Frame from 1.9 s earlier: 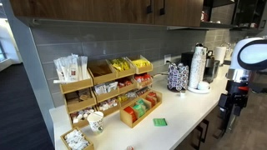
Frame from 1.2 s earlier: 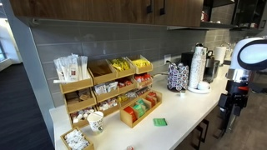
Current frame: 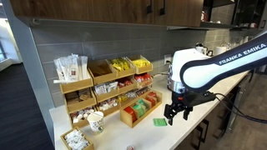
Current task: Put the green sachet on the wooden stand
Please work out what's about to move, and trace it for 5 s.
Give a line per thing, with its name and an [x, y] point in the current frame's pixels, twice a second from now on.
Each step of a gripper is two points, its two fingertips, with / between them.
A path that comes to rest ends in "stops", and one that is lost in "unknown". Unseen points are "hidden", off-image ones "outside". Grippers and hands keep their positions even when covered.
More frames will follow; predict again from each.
green sachet: [160, 122] [160, 122] [160, 122] [160, 122] [160, 122] [160, 122] [160, 122] [159, 122] [159, 121] [159, 119] [159, 116]
gripper: [185, 119]/[171, 124] [184, 119]/[171, 124] [174, 118]/[160, 122] [167, 118]/[154, 121] [164, 119]/[151, 123] [164, 120]/[152, 123] [166, 122]/[153, 124] [164, 123]/[153, 124] [162, 123]/[154, 123] [160, 121]/[157, 121] [162, 119]/[156, 119]

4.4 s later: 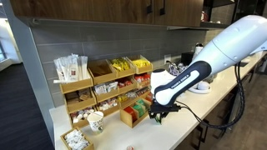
green sachet: [159, 120] [159, 117] [159, 114] [158, 112] [156, 110] [152, 106] [147, 103] [145, 101] [144, 103] [144, 104] [144, 106]
gripper: [160, 122]/[157, 122] [162, 119]/[155, 119] [160, 118]/[160, 118] [158, 110]/[157, 110] [156, 109]/[156, 109] [153, 104]/[152, 104] [149, 101]/[149, 101] [147, 100]/[146, 99] [147, 102]/[147, 102] [146, 103]/[145, 101] [147, 106]/[142, 98]

